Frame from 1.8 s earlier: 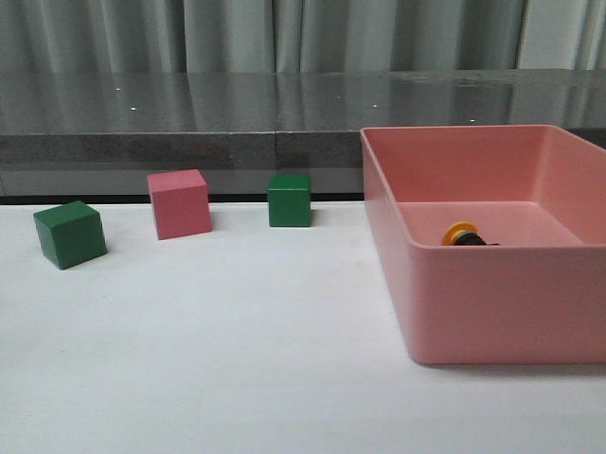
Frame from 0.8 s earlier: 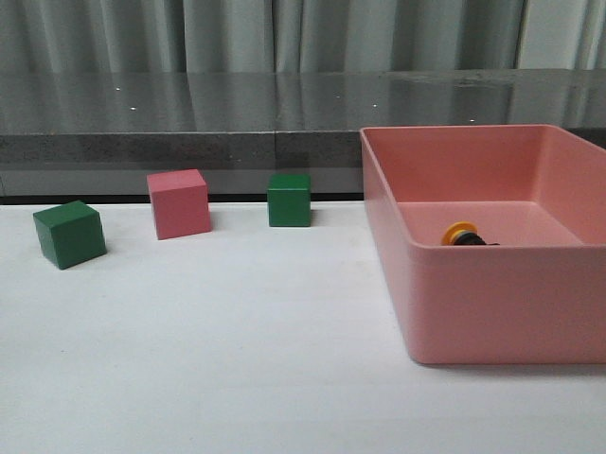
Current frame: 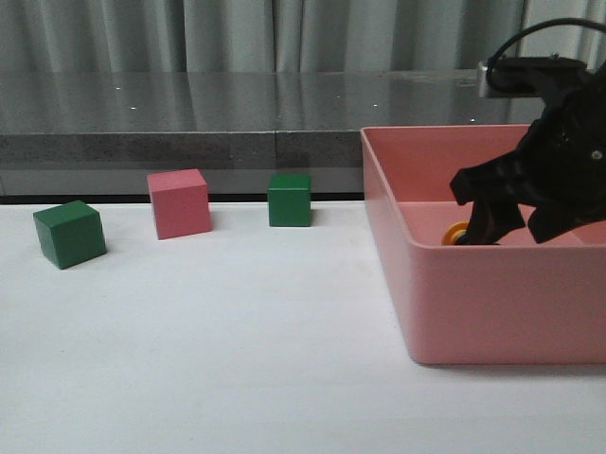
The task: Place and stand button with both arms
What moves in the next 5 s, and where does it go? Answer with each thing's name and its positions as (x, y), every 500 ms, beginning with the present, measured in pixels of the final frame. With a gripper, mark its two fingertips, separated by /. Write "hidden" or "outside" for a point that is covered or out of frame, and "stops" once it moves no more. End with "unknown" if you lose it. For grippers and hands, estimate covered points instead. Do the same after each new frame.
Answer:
yellow-capped push button: (475, 249) hidden (454, 164) (264, 121) (196, 277) (198, 292) stops
robot's right gripper: (537, 198)/(587, 196) (510, 253)/(551, 245) (502, 165)/(536, 160) (332, 105)/(354, 85) (255, 256)/(266, 225) (250, 275)/(267, 225) (315, 25)/(329, 13) outside stops

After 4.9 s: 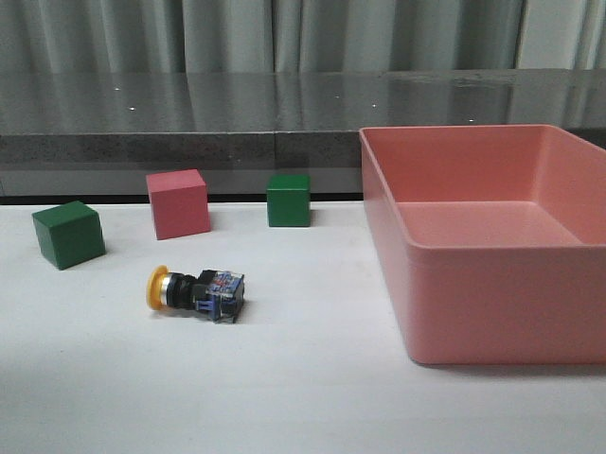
yellow-capped push button: (196, 293) (196, 293) (196, 293) (195, 293) (193, 294) (147, 230) (135, 206) (151, 226) (161, 247) (158, 265) (159, 264)
robot's left gripper: outside (91, 205)/(121, 255) (162, 248)/(182, 299) (183, 288)/(194, 335) (180, 307)/(186, 327) (152, 206)/(149, 231) (93, 170)/(77, 195) (168, 206)/(148, 228) (169, 222)/(149, 244) (165, 240)/(144, 262) (164, 238)/(140, 262)

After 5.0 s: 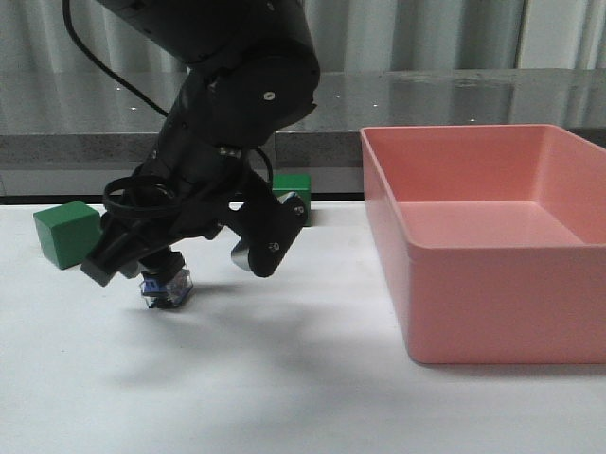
robot's left gripper: (164, 238)/(140, 262) (173, 234)/(131, 280) (175, 193)/(137, 243) (125, 64)/(121, 91) outside outside outside outside outside stops

